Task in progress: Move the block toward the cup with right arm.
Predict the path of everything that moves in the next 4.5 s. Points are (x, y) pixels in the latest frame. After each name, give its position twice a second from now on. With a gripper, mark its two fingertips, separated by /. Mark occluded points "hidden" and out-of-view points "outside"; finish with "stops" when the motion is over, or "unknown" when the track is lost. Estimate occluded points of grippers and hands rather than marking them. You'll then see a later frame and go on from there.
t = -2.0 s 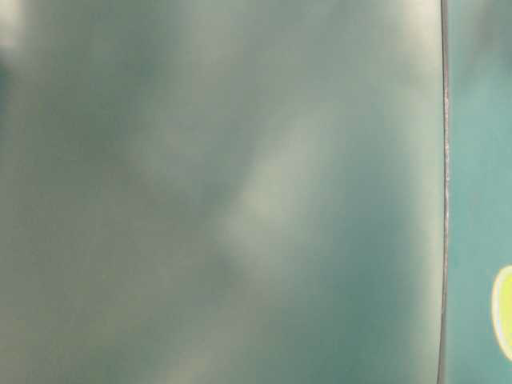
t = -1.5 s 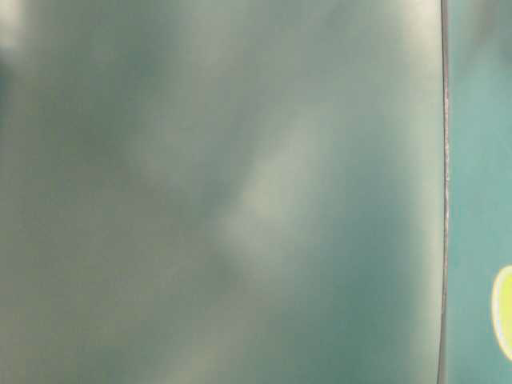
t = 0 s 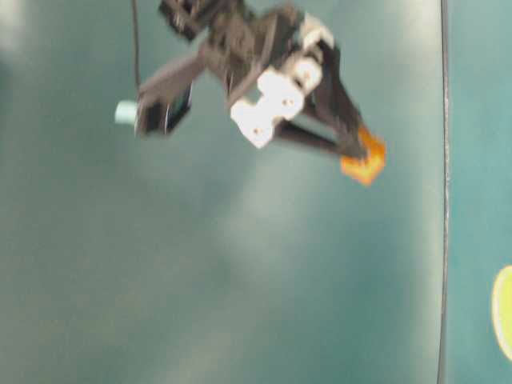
orange block: (363, 156) (370, 302) (369, 317) (369, 318) (370, 318) (370, 318) (370, 318) (371, 317) stops
black robot gripper: (364, 155)/(367, 146) (375, 303)/(374, 291) (374, 321)/(374, 308) (375, 322)/(374, 308) (375, 322)/(374, 308) (375, 322)/(374, 308) (375, 322)/(374, 308) (377, 320)/(376, 306) (379, 318)/(377, 305) (380, 317)/(378, 304)

